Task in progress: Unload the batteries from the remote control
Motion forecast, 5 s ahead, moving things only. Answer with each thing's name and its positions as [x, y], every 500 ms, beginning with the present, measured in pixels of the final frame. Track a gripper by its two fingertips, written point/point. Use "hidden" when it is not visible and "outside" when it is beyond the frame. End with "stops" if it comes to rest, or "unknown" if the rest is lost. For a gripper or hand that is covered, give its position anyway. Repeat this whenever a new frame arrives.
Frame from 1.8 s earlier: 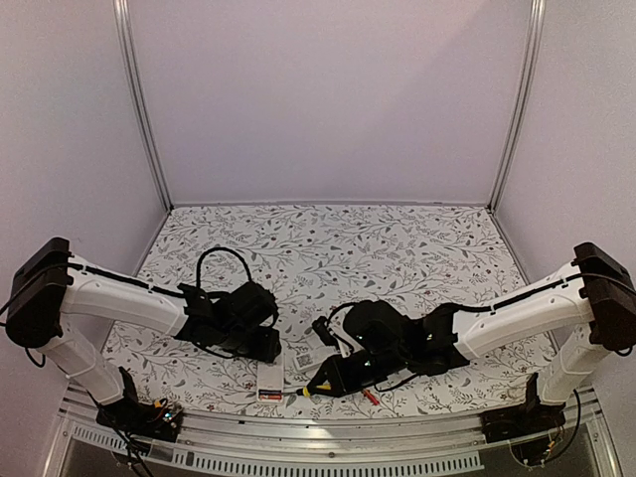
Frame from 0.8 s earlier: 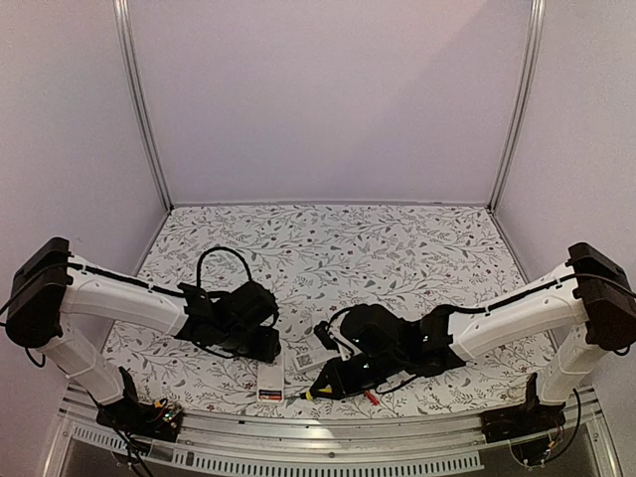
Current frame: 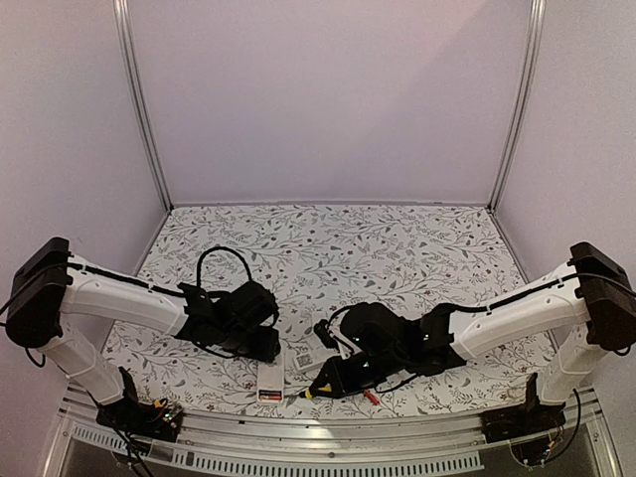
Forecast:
yellow-handled screwdriver: [317, 392] [317, 392] [316, 390] [317, 371] [306, 353] [292, 345] [299, 339] [276, 353] [305, 347] [306, 359] [289, 361]
robot's left gripper: [259, 349]/[278, 353] [259, 349]/[278, 353] [259, 350]/[277, 353] [238, 356]/[274, 358] [239, 359]/[271, 350] [223, 322]/[250, 310] [220, 292]/[241, 287] [216, 298]/[235, 292] [221, 314]/[239, 307] [233, 364]/[253, 357] [236, 377]/[257, 370]
robot's right gripper: [312, 391]/[317, 390] [311, 391]/[316, 390] [312, 389]/[316, 388] [316, 367]/[322, 367] [290, 347]/[294, 346] [287, 342]/[292, 340] [293, 339]/[299, 339] [270, 351]/[275, 350] [301, 343]/[307, 342] [308, 363]/[314, 363] [289, 356]/[294, 356]

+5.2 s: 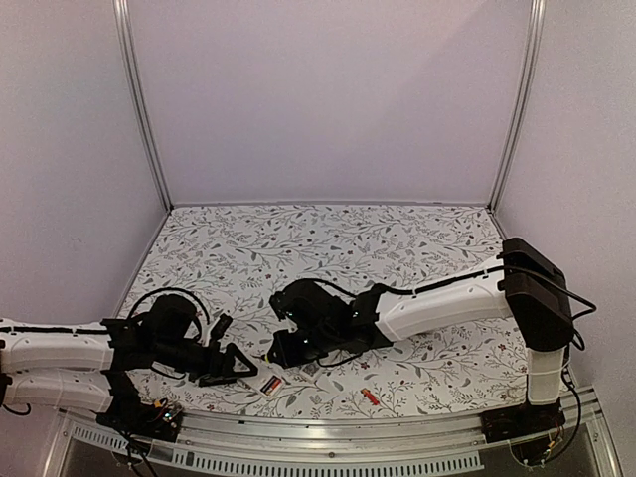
white remote control: [256, 375] [248, 375] [249, 378] [249, 381] [254, 383] [262, 385] [275, 392] [290, 400] [301, 408] [308, 413] [308, 413]
yellow-handled screwdriver: [273, 357] [268, 363] [285, 375] [301, 387] [317, 378] [335, 360] [354, 353] [372, 352] [373, 371] [375, 385] [377, 387]
orange battery: [273, 388] [276, 375] [277, 376] [277, 378] [279, 376] [282, 373] [296, 380] [315, 392] [328, 405] [336, 414] [337, 414]
dark blue battery: [269, 384] [271, 375] [271, 376] [271, 378] [274, 377] [277, 375] [292, 383] [310, 394] [322, 406] [331, 414] [331, 414]
robot's left gripper: [237, 379]/[257, 372] [239, 357]/[259, 349] [240, 356]/[262, 351] [241, 358]/[263, 359] [247, 374]/[269, 382] [250, 384]/[277, 404] [264, 385]/[281, 401] [287, 394]/[294, 415] [306, 404]/[304, 427] stops
robot's right gripper: [270, 359]/[276, 357] [264, 364]/[269, 363] [280, 362]/[286, 361] [299, 394]/[304, 392] [305, 374]/[311, 373] [332, 358]/[337, 357] [347, 348]/[352, 348] [371, 352]/[374, 350] [366, 371]/[368, 369] [375, 388]/[377, 386] [376, 389]/[378, 387]

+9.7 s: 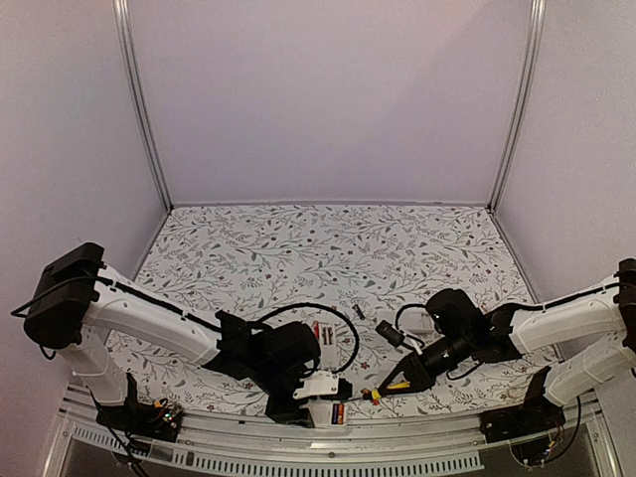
white remote control: [312, 413] [314, 412] [316, 404] [316, 403] [316, 402] stops
yellow-handled screwdriver: [383, 392] [382, 397] [388, 401] [384, 389] [380, 391] [376, 396] [376, 389] [385, 369] [395, 351] [392, 365] [392, 365]
orange battery: [341, 414] [340, 415] [325, 438] stops
dark blue battery: [335, 414] [336, 413] [339, 404] [339, 403] [339, 402] [337, 403] [319, 407] [317, 401] stops
robot's left gripper: [314, 401]/[311, 424] [315, 400]/[313, 423] [316, 392]/[316, 415] [316, 391]/[316, 413] [316, 390]/[316, 413] [316, 390]/[316, 413] [316, 389]/[317, 412] [311, 367]/[315, 404] [298, 323]/[317, 355] [242, 270]/[273, 277] [165, 231]/[195, 222]
robot's right gripper: [380, 394]/[382, 392] [379, 399]/[380, 397] [386, 403]/[387, 401] [380, 384]/[383, 383] [375, 389]/[378, 388] [373, 399]/[376, 400] [374, 400]/[375, 400] [383, 366]/[386, 367] [392, 350]/[396, 350] [379, 340]/[410, 340] [437, 263]/[466, 274]

